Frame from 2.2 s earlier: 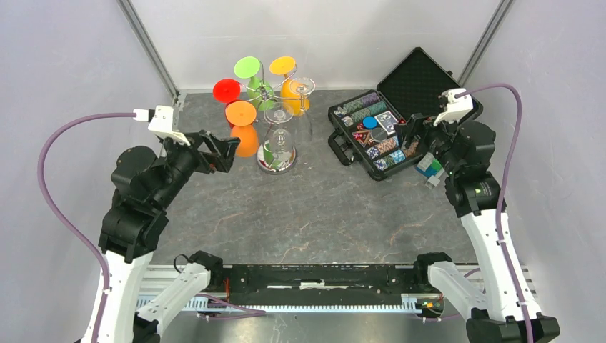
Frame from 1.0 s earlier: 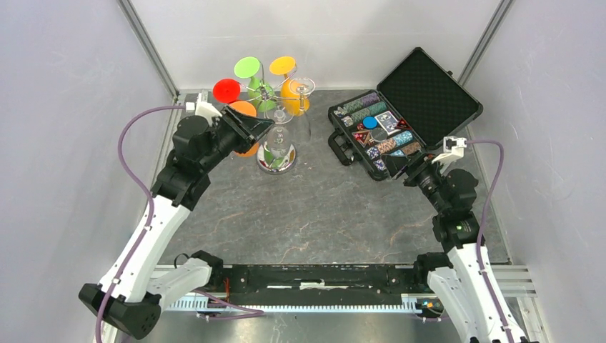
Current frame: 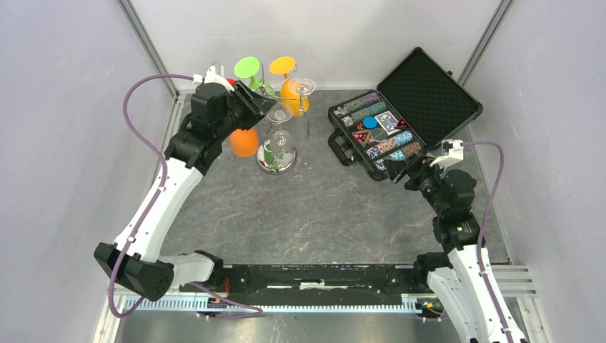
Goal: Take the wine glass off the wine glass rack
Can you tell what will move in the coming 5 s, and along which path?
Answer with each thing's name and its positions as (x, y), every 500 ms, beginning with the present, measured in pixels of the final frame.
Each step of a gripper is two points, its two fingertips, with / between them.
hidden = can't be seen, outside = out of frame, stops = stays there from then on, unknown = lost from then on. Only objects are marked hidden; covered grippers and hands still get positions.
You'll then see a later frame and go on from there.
clear wine glass: (280, 132) (279, 133) (275, 133) (270, 132) (266, 129) (276, 124) (287, 126) (314, 139) (324, 149) (316, 152) (313, 159)
robot's left gripper: (267, 108)/(274, 102) (274, 111)/(279, 107) (275, 112)/(275, 112) (272, 113)/(272, 113) (263, 108)/(263, 108) (274, 101)/(274, 101) (285, 105)/(285, 105) (303, 118)/(303, 118) (310, 127)/(310, 127) (305, 136)/(305, 136) (301, 141)/(301, 140)
robot's right gripper: (385, 160)/(403, 163) (385, 161)/(402, 164) (385, 161)/(402, 164) (385, 160)/(402, 164) (386, 160)/(402, 164) (384, 160)/(401, 164) (376, 160)/(393, 161) (361, 166)/(369, 165) (340, 168)/(349, 148) (310, 167)/(319, 143) (304, 155)/(304, 155)

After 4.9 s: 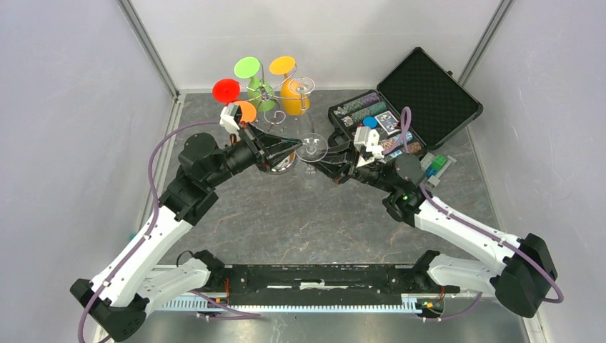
clear wine glass: (312, 159) (331, 160) (347, 159) (348, 158) (346, 159) (345, 158) (334, 155) (299, 158) (248, 167) (212, 167) (205, 152)
robot's left gripper: (301, 141)/(301, 141) (286, 163)/(287, 146) (308, 187)/(314, 178) (317, 178)/(320, 172) (324, 178)/(327, 173) (324, 171)/(325, 170) (321, 165)/(321, 165) (295, 170)/(295, 170) (252, 184)/(252, 184) (223, 172)/(223, 172) (212, 141)/(212, 141)
robot's right gripper: (304, 155)/(304, 155) (330, 149)/(330, 149) (361, 138)/(361, 138) (362, 143)/(362, 143) (358, 145)/(358, 145) (356, 142)/(356, 142) (350, 143)/(348, 144) (336, 157)/(333, 160) (340, 174)/(346, 178) (351, 178)/(360, 183) (352, 178)/(364, 183)

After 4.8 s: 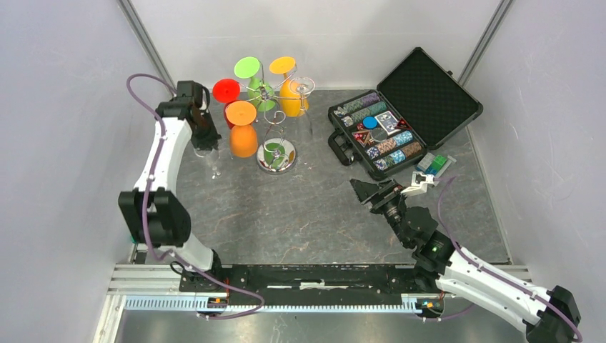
clear wine glass: (206, 154) (201, 147) stops
robot's left gripper: (215, 149)/(215, 149) (206, 137)/(206, 137) (192, 131)/(204, 126) (171, 121)/(198, 108) (171, 118)/(200, 106) (218, 120)/(239, 121) (226, 122)/(245, 124) stops
robot's right gripper: (351, 180)/(362, 185) (351, 176)/(364, 182) (344, 174)/(359, 180) (333, 167)/(353, 168) (311, 138)/(331, 128) (295, 115)/(311, 101) (295, 109)/(305, 100) (296, 100)/(300, 97) (293, 102)/(299, 96) (292, 102)/(299, 96) (294, 108)/(314, 90)

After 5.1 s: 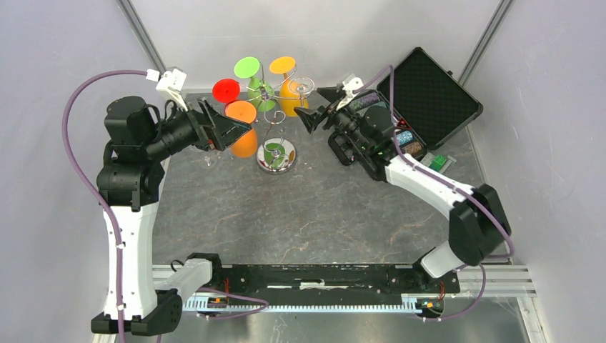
clear slender flute glass: (302, 110) (302, 110) (302, 110) (304, 109) (302, 109) (303, 109) (306, 108) (308, 107) (310, 105) (316, 104) (310, 106)
robot's right gripper: (297, 107)/(317, 89) (311, 99)/(324, 103) (315, 86)/(324, 94) (309, 73)/(317, 81) (307, 79)/(313, 86) (307, 80)/(309, 83) (306, 80)/(308, 82) (303, 80)/(305, 82) (306, 80)/(306, 80) (315, 82)/(315, 82) (302, 83)/(302, 83)

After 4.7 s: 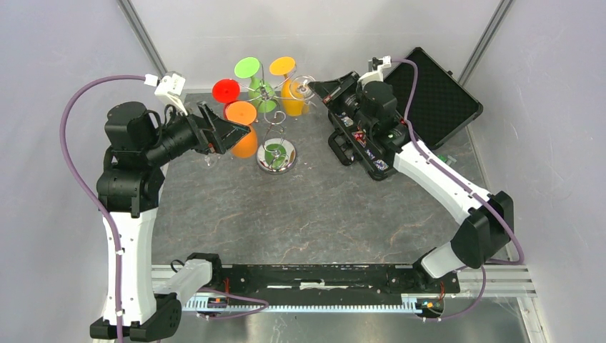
clear slender flute glass: (315, 104) (307, 107) (310, 100) (321, 106) (335, 121) (343, 138) (344, 145) (342, 149) (342, 150) (337, 136) (318, 130)
robot's left gripper: (228, 126)/(248, 127) (227, 126)/(247, 127) (226, 126)/(247, 127) (232, 129)/(252, 132) (270, 143)/(286, 154) (309, 153)/(318, 177) (339, 143)/(344, 173) (350, 139)/(353, 158) (355, 150)/(355, 150) (350, 135)/(350, 135) (301, 99)/(301, 99)
robot's right gripper: (311, 84)/(311, 84) (298, 83)/(298, 83) (302, 75)/(302, 75) (316, 75)/(316, 75) (342, 101)/(342, 101) (353, 125)/(353, 125) (365, 132)/(365, 132) (359, 137)/(359, 137) (356, 137)/(356, 137) (361, 143)/(361, 149) (346, 162)/(346, 158)

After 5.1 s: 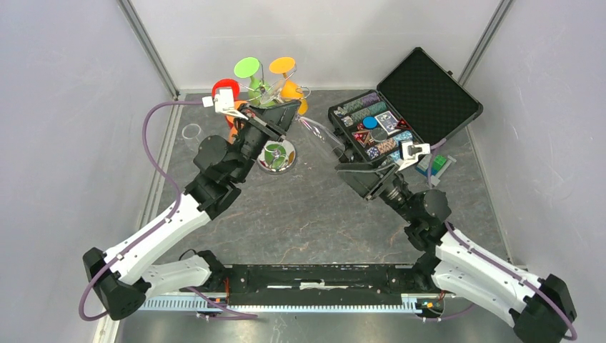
clear slender flute glass: (313, 131) (303, 133) (297, 134) (307, 132) (329, 126) (351, 120) (365, 132) (358, 161) (358, 160) stops
robot's left gripper: (298, 100)/(298, 100) (273, 103)/(273, 103) (272, 105)/(272, 105) (273, 118)/(273, 118) (272, 129)/(275, 131) (272, 131)/(280, 136) (236, 128)/(257, 134) (236, 125)/(266, 130) (225, 128)/(254, 132) (219, 129)/(249, 133) (225, 125)/(257, 128)
robot's right gripper: (337, 170)/(337, 164) (336, 166)/(334, 156) (327, 162)/(324, 153) (318, 153)/(318, 153) (324, 150)/(324, 150) (351, 142)/(351, 142) (368, 149)/(368, 149) (357, 176)/(357, 176) (357, 175)/(357, 175) (354, 164)/(357, 161) (344, 147)/(359, 133)

